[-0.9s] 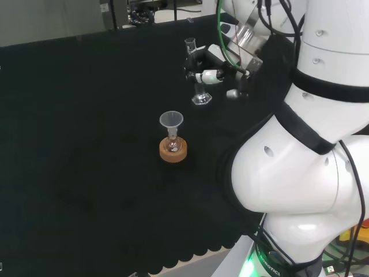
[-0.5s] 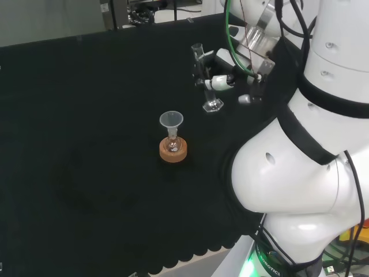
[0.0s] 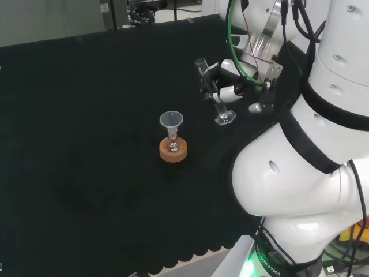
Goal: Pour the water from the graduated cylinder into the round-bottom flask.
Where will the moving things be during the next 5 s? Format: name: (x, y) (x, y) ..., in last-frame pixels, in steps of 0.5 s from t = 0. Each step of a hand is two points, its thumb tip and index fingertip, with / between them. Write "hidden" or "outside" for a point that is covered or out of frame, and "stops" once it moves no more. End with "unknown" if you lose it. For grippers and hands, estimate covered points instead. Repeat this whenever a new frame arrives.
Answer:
clear glass graduated cylinder: (213, 91) (219, 109) (211, 112) (210, 116) (217, 120) (219, 119) (217, 120) (215, 120) (215, 118) stops
white and black robot hand: (208, 96)/(204, 81) (215, 115)/(209, 100) (206, 119)/(199, 105) (205, 123)/(197, 111) (212, 126)/(203, 115) (213, 126)/(204, 115) (211, 126)/(202, 116) (210, 127)/(200, 116) (210, 125)/(199, 115) stops

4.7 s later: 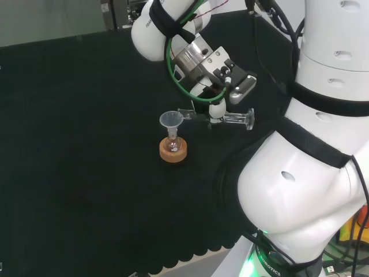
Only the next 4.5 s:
clear glass graduated cylinder: (216, 117) (216, 115) (215, 113) (215, 113) (215, 112) (215, 111) (215, 110) (214, 109) stops
white and black robot hand: (211, 124)/(199, 114) (211, 123)/(200, 113) (212, 122)/(200, 111) (212, 122)/(199, 111) (212, 121)/(199, 110) (212, 121)/(199, 109) (212, 120)/(198, 108) (211, 119)/(198, 107) (210, 118)/(197, 106) (208, 117)/(197, 104)

